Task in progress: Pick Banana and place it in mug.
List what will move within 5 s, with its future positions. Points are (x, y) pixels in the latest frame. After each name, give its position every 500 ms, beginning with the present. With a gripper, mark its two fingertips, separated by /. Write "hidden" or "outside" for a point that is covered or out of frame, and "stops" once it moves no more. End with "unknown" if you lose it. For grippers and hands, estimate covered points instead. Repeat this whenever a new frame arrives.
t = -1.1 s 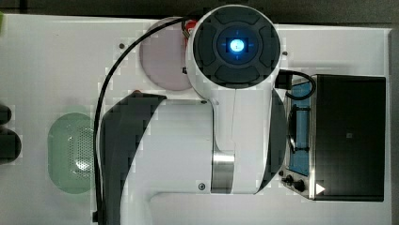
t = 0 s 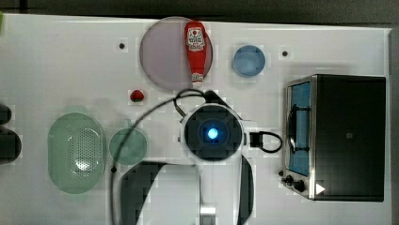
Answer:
gripper: (221, 153)/(196, 128) (224, 162)/(201, 143) (232, 134)/(207, 123) (227, 139)/(204, 132) (220, 136)/(205, 132) (220, 134)/(210, 131) (224, 136)/(211, 132) (226, 141)/(210, 136) (168, 145)/(152, 140) (115, 159)/(102, 153) (112, 147)/(101, 141)

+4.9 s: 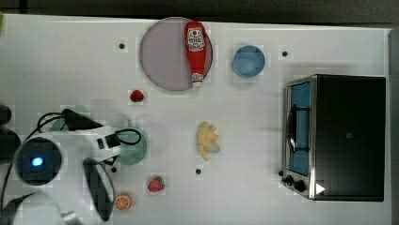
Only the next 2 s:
gripper: (106, 148)/(93, 142) (135, 159)/(114, 145) (127, 148)/(100, 132) (145, 146)/(115, 121) (217, 132)/(191, 99)

